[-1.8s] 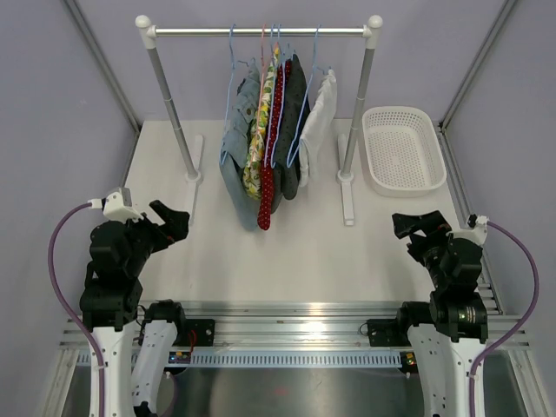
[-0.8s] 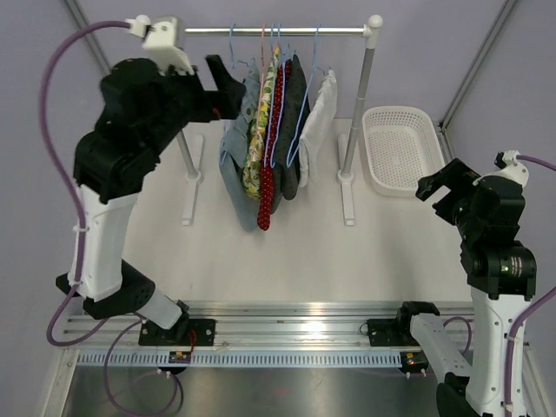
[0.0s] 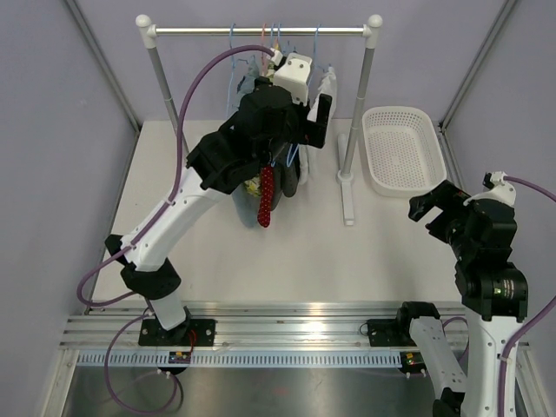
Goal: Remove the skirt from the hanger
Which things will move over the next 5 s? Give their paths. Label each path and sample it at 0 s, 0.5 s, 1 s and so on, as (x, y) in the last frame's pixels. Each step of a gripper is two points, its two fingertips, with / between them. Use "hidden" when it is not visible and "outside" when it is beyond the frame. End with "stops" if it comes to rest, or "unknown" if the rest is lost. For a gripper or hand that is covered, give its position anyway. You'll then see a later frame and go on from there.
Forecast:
white skirt: (317, 127) (317, 127) (316, 116) (310, 108) (320, 128) (310, 130) (303, 137) (302, 139) (339, 147) (362, 149) (423, 176)
blue wire hanger: (307, 100) (307, 100) (301, 91) (286, 87) (302, 108) (293, 119) (288, 119) (288, 120) (292, 123) (291, 130) (337, 144)
robot's left gripper: (286, 108)/(325, 120) (297, 116)/(306, 118) (303, 114)/(303, 114) (286, 106)/(286, 106) (301, 127)/(301, 127) (293, 138)/(293, 138) (289, 139)/(289, 139) (290, 139)/(290, 139) (277, 142)/(277, 142) (266, 151)/(266, 151) (303, 170)/(303, 170)
robot's right gripper: (413, 199)/(443, 216) (411, 206)/(441, 223) (400, 204)/(428, 219) (372, 160)/(396, 168) (302, 179)/(332, 175) (300, 179)/(322, 176) (297, 182)/(322, 179) (292, 184)/(300, 183) (344, 192)/(344, 192) (444, 181)/(444, 181) (498, 165)/(498, 165)

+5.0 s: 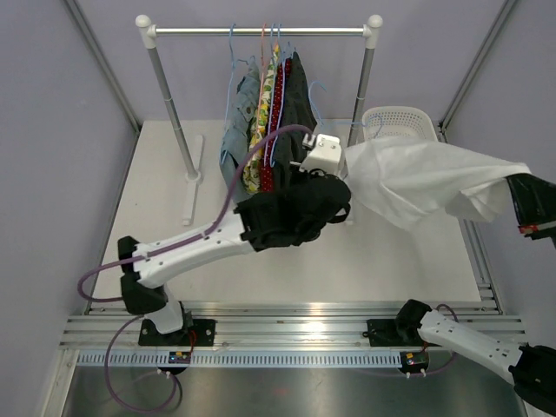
white skirt: (427, 178) (532, 239) (471, 162) (432, 113) (399, 144) (385, 154) stops
blue wire hanger: (341, 145) (343, 172) (328, 187) (317, 197) (318, 165) (315, 113) (329, 86) (338, 82) (333, 92) (338, 92) (340, 93)
robot's left gripper: (307, 172)/(307, 172) (314, 195)/(314, 195) (293, 231)/(293, 231) (282, 227)/(282, 227) (295, 199)/(295, 199) (283, 135)/(283, 135) (300, 98)/(300, 98) (324, 122)/(326, 122) (278, 104)/(310, 111) (244, 100)/(270, 104) (264, 109)/(289, 114)
robot's right gripper: (509, 165)/(509, 165) (542, 148)/(542, 148) (425, 60)/(425, 60) (451, 49)/(451, 49) (395, 128)/(416, 133) (384, 150)/(411, 164) (379, 156)/(403, 171) (375, 162)/(399, 177) (377, 164)/(401, 178) (375, 168)/(399, 182) (373, 173)/(398, 187)

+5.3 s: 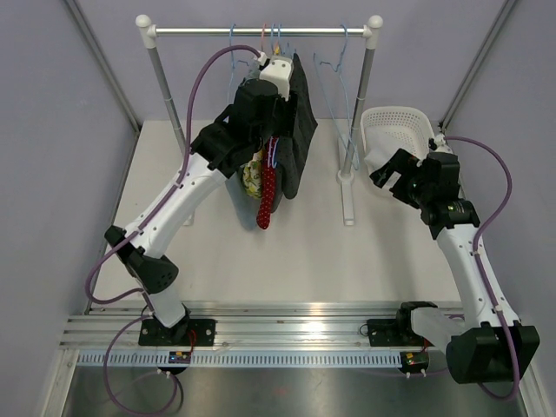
dark gray dotted skirt: (294, 132) (298, 129) (298, 130) (297, 130) (294, 132) (288, 138) (282, 149) (275, 149) (276, 148) (339, 146) (442, 191)
red polka-dot skirt: (272, 146) (279, 144) (278, 145) (276, 145) (272, 145) (261, 148) (250, 154) (246, 156) (258, 152) (272, 153) (283, 143)
blue wire hanger: (339, 96) (343, 96) (341, 97) (331, 94) (335, 94) (335, 93) (341, 96) (341, 96) (335, 96) (346, 92) (349, 89)
blue wire hanger: (281, 98) (285, 97) (284, 97) (284, 97) (283, 93) (279, 86) (275, 86) (271, 88) (264, 89) (248, 101) (240, 105)
robot's left gripper: (274, 111)/(292, 116) (273, 110)/(294, 114) (276, 107)/(297, 112) (283, 109)/(302, 113) (287, 112)/(287, 112) (281, 99)/(281, 99) (273, 96)/(273, 96) (268, 99)/(268, 99) (259, 100)/(259, 100) (230, 111)/(230, 111) (221, 117)/(221, 117)
robot's right gripper: (372, 176)/(397, 190) (371, 178)/(395, 191) (370, 178)/(394, 192) (371, 180)/(396, 193) (371, 181)/(396, 194) (371, 160)/(397, 169) (282, 150)/(310, 134) (262, 180)/(283, 168) (283, 174)/(283, 174) (431, 149)/(431, 149) (520, 105)/(520, 105)

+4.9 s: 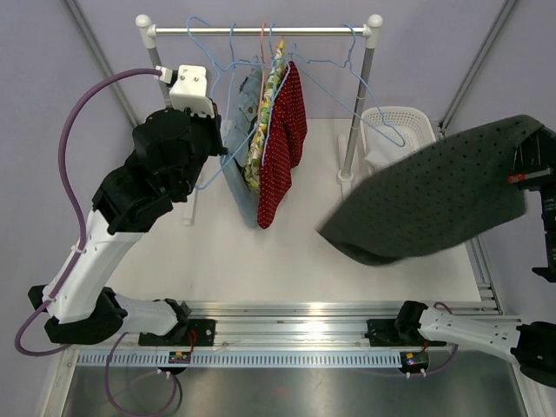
dark gray dotted skirt: (436, 193) (479, 178) (399, 131) (421, 126) (392, 137) (385, 140) stops
blue wire hanger: (349, 89) (344, 91) (322, 87) (320, 89) (341, 91) (343, 90) (335, 89) (335, 90) (340, 91) (337, 91) (343, 92)
blue wire hanger: (236, 104) (262, 110) (268, 115) (271, 111) (288, 88) (301, 83) (312, 89) stops
blue wire hanger: (276, 96) (277, 97) (280, 96) (279, 96) (277, 96) (277, 94) (279, 94) (279, 95) (281, 95) (281, 94) (286, 90)
robot's left gripper: (219, 117)/(219, 117) (252, 125)/(252, 125) (259, 131)/(259, 131) (265, 129)/(265, 129) (282, 104)/(282, 104) (305, 85)/(305, 85) (313, 107)/(313, 107) (258, 87)/(287, 92) (268, 97)/(289, 101) (279, 102)/(295, 105) (284, 103)/(284, 103)
robot's right gripper: (522, 114)/(522, 114) (491, 68)/(491, 68) (501, 28)/(501, 28) (454, 29)/(454, 29) (369, 138)/(395, 143) (366, 156)/(391, 159) (364, 159)/(388, 163) (365, 161)/(390, 165) (367, 165)/(392, 170) stops

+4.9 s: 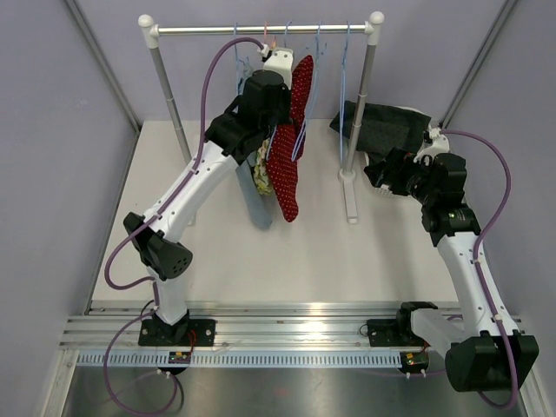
red polka-dot skirt: (288, 141) (278, 151) (259, 149) (238, 162) (263, 174) (420, 188) (463, 199) (397, 181) (426, 222) (418, 223) (420, 224)
blue wire hanger: (343, 92) (341, 93) (342, 92) (345, 92) (340, 92) (343, 91) (349, 90) (354, 90) (352, 90) (349, 89) (342, 89)
blue wire hanger: (310, 90) (315, 90) (318, 91) (318, 91) (321, 91) (331, 90) (336, 90) (336, 90) (331, 89) (327, 89) (322, 89)
blue wire hanger: (287, 91) (280, 83) (253, 78) (235, 85) (240, 90) (248, 90) (275, 89) (291, 84) (272, 75) (293, 75) (304, 86)
robot's left gripper: (284, 103)/(284, 103) (275, 90)/(275, 90) (248, 76)/(248, 76) (234, 88)/(234, 88) (242, 100)/(242, 100) (235, 98)/(235, 98) (255, 98)/(255, 98) (282, 91)/(282, 91) (256, 78)/(256, 78) (293, 77)/(293, 77) (287, 103)/(296, 107)
robot's right gripper: (366, 169)/(391, 174) (369, 144)/(395, 146) (292, 119)/(321, 105) (252, 140)/(282, 127) (254, 145)/(254, 145) (469, 154)/(469, 154) (497, 135)/(497, 135) (463, 144)/(463, 144) (438, 152)/(438, 152) (437, 163)/(437, 163) (438, 162)/(438, 162)

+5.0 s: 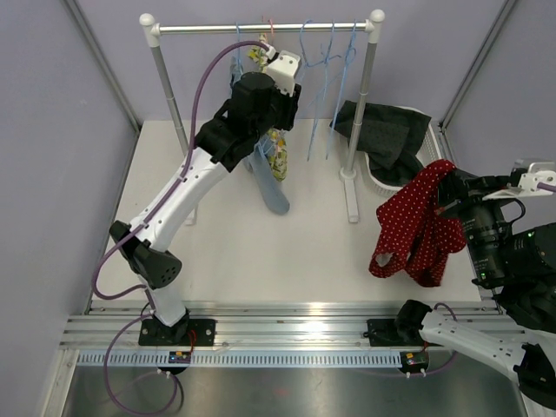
red polka-dot skirt: (420, 224) (380, 166) (394, 129) (403, 126) (397, 139) stops
lemon-print skirt: (269, 117) (278, 134) (277, 131) (275, 130) (276, 134) (276, 128) (278, 133) (281, 132) (258, 123) (240, 145) (236, 151)
pink wire hanger: (269, 89) (273, 93) (272, 93) (271, 91) (270, 91) (271, 88) (273, 90) (278, 90) (255, 72) (235, 85) (238, 94)
robot's left gripper: (284, 103)/(296, 108) (244, 105)/(277, 116) (206, 154)/(239, 169) (214, 148)/(249, 159) (238, 97)/(275, 105) (250, 87)/(281, 93) (264, 91)/(276, 94) (275, 96)/(275, 96) (254, 69)/(254, 69) (230, 83)/(230, 83) (243, 98)/(243, 98)
robot's right gripper: (438, 161)/(438, 161) (412, 96)/(412, 96) (460, 10)/(460, 10) (392, 101)/(405, 104) (391, 131)/(419, 143) (392, 153)/(421, 164) (391, 155)/(420, 165) (393, 158)/(422, 169) (386, 134)/(414, 137) (290, 133)/(314, 118) (230, 164)/(257, 147)

